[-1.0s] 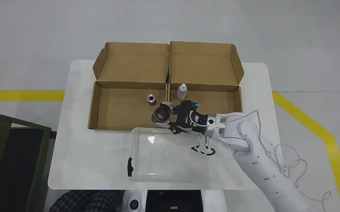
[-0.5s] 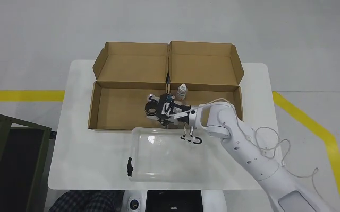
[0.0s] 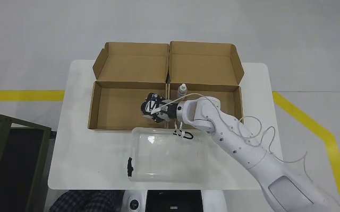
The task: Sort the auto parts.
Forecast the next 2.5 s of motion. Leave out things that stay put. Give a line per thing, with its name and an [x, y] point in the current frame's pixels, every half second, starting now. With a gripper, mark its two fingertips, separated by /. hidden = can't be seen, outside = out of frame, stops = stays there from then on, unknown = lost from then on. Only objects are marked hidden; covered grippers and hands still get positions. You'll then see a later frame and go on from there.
robot's right gripper: [143, 116]/[147, 102] [144, 116]/[148, 103] [145, 117]/[149, 104] [146, 117]/[150, 101] [143, 110]/[150, 88] [171, 112]/[189, 83]

